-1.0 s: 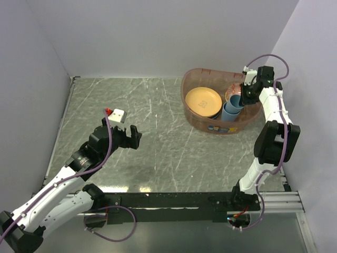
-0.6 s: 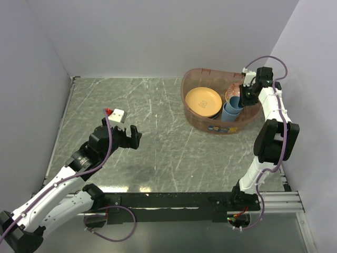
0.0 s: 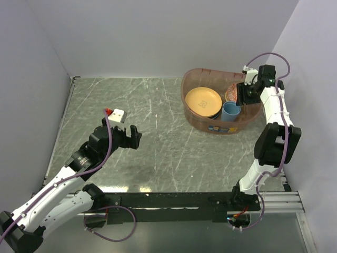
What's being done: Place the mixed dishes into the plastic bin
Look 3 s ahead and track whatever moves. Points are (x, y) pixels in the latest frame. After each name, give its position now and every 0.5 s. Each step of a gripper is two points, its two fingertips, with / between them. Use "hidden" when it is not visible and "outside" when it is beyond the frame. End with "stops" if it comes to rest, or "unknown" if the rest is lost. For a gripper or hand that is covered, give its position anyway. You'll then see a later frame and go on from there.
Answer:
robot's left gripper: (123, 129)/(141, 134) (121, 128)/(139, 132) (112, 128)/(131, 129) (104, 111)/(124, 109) (92, 109)/(113, 107) (89, 113)/(109, 111) (90, 114)/(111, 113)
robot's right gripper: (237, 105)/(246, 103) (235, 102)/(250, 99) (243, 104)/(262, 102) (244, 110)/(265, 108) (251, 113)/(274, 115) (256, 114)/(280, 118) (258, 115)/(282, 119)

